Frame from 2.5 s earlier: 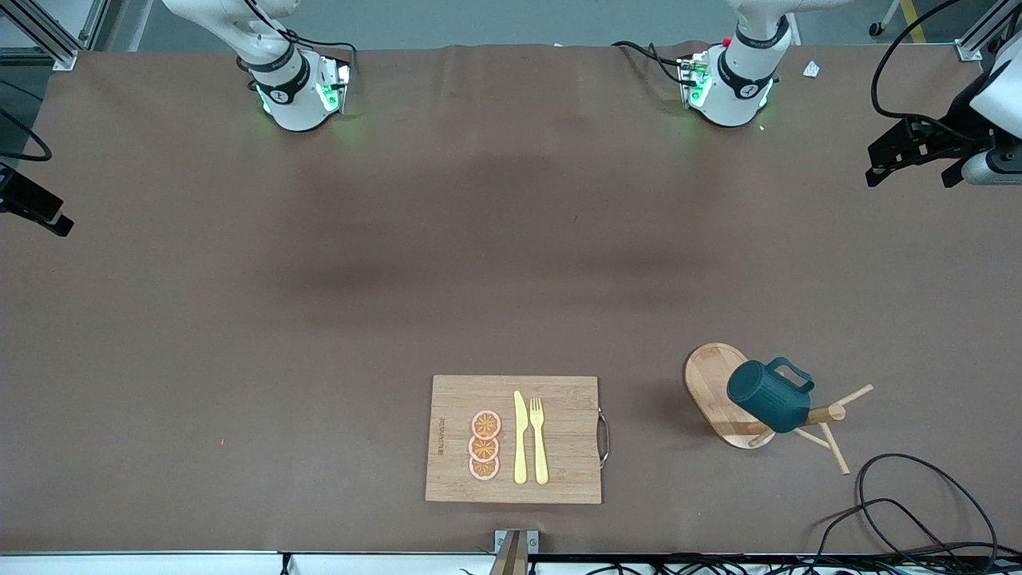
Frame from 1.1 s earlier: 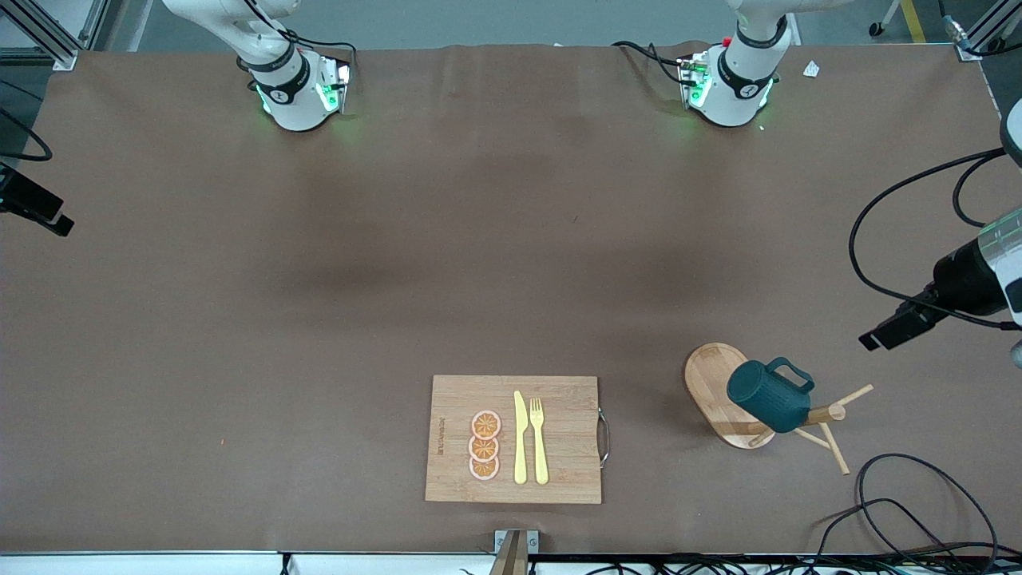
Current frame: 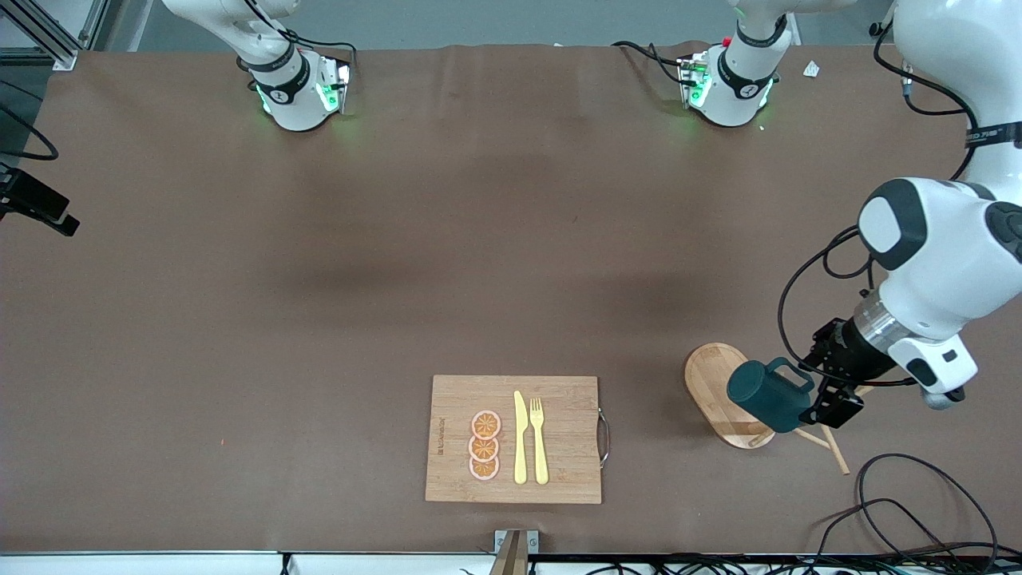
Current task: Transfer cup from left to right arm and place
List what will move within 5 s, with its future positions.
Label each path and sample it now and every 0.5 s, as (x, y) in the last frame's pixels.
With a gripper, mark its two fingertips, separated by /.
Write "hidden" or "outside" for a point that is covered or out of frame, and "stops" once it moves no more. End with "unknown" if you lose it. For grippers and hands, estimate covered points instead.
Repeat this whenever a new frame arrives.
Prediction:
robot's left gripper: (806, 419)/(804, 371) (788, 417)/(787, 370) (800, 423)/(794, 374) (812, 431)/(803, 382) (809, 434)/(801, 385) (817, 430)/(808, 381) (801, 401)/(796, 354) (797, 403)/(787, 357) (780, 418)/(770, 374) (774, 426)/(764, 382) (772, 425)/(763, 388)

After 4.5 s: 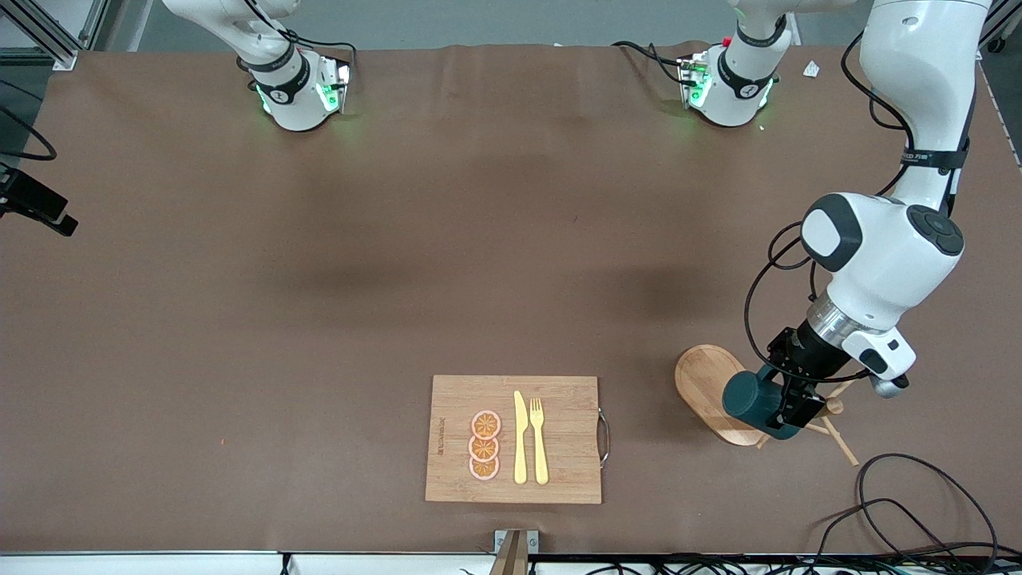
teal mug: (760, 402) (750, 394) (739, 385) (708, 370) (613, 341) (526, 334) (474, 324) (440, 306) (438, 311) (439, 300) (439, 294)
robot's left gripper: (773, 425)/(764, 382) (772, 425)/(763, 388) (772, 422)/(762, 384) (719, 390)/(716, 351) (601, 351)/(621, 322) (500, 338)/(536, 324) (452, 323)/(492, 320) (419, 296)/(456, 298) (421, 305)/(457, 309) (426, 303)/(462, 307) (421, 256)/(461, 256)
robot's right gripper: (1, 218)/(70, 229) (2, 218)/(71, 229) (2, 218)/(71, 229) (2, 218)/(71, 229) (3, 218)/(72, 229) (3, 218)/(72, 229) (3, 218)/(72, 229) (4, 218)/(74, 228) (12, 209)/(80, 219) (26, 207)/(94, 215) (38, 208)/(107, 215)

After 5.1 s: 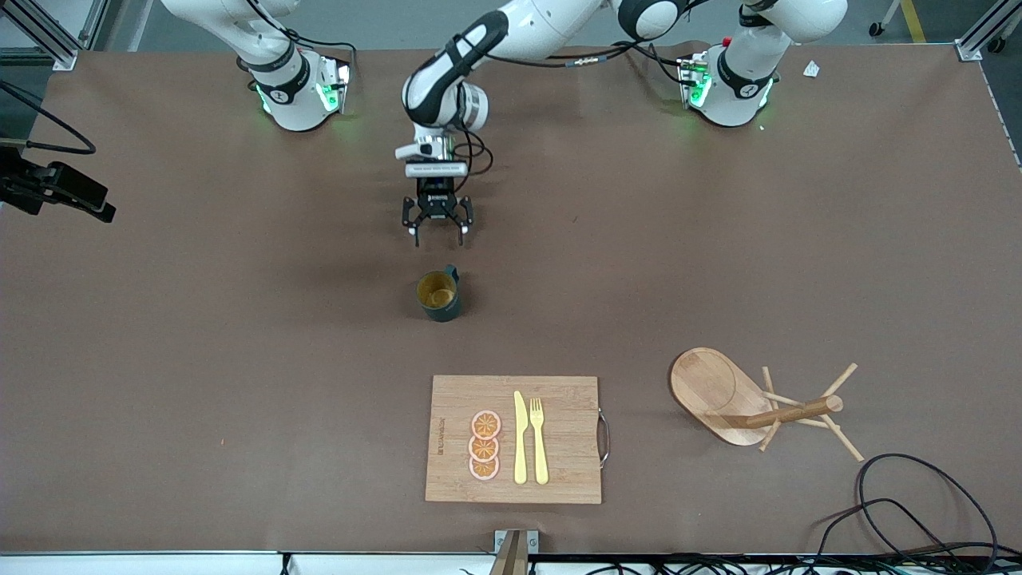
teal mug: (439, 294) (439, 294) (439, 294) (439, 294) (439, 294) (439, 295) (439, 295) (438, 295) (415, 303) (359, 331) (298, 363)
robot's left gripper: (419, 246)/(459, 244) (420, 193)/(458, 180) (454, 183)/(492, 157) (577, 264)/(612, 225) (742, 337)/(777, 294) (837, 338)/(884, 303) (920, 287)/(974, 262) (939, 229)/(1008, 221) (917, 199)/(985, 193) (863, 201)/(930, 197) (833, 206)/(899, 204)
robot's right gripper: (41, 208)/(109, 215) (72, 207)/(137, 217) (133, 212)/(193, 221) (240, 227)/(293, 242) (367, 251)/(410, 274) (426, 276)/(462, 300) (432, 286)/(464, 307) (446, 297)/(451, 300) (431, 295)/(433, 295) (372, 321)/(373, 320) (296, 356)/(297, 355)

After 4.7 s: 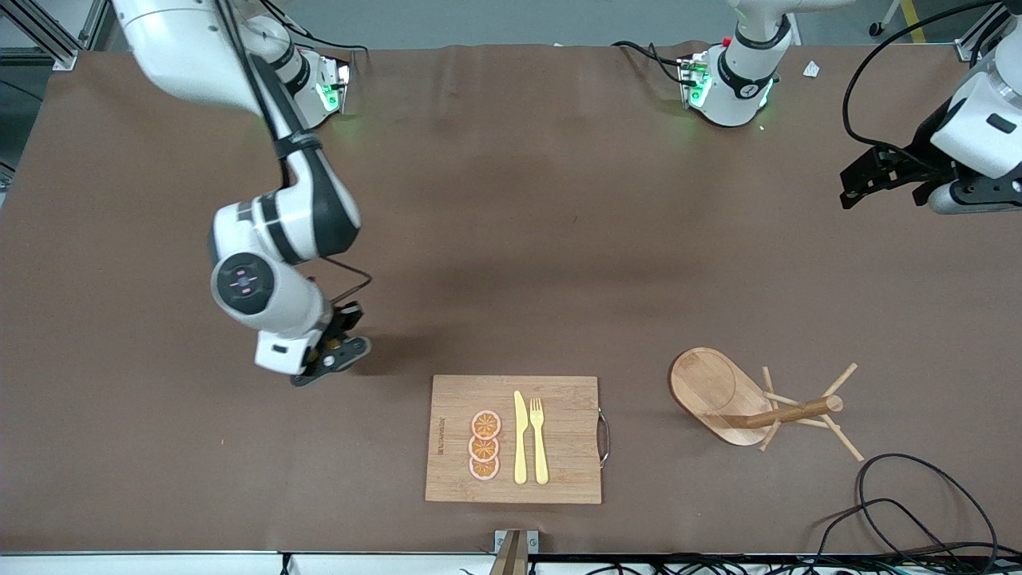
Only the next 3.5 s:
teal mug: (334, 347) (279, 371) (257, 375) (248, 376) stops
robot's left gripper: (845, 204)/(911, 201) (834, 206)/(900, 204) (839, 201)/(906, 199) (843, 189)/(910, 187) (846, 183)/(914, 181) (846, 183)/(914, 181) stops
robot's right gripper: (340, 336)/(341, 335) (278, 358)/(279, 357) (252, 360)/(253, 359) (229, 363)/(250, 345) (145, 342)/(204, 324) (82, 296)/(152, 290) (39, 239)/(107, 242) (68, 226)/(136, 225)

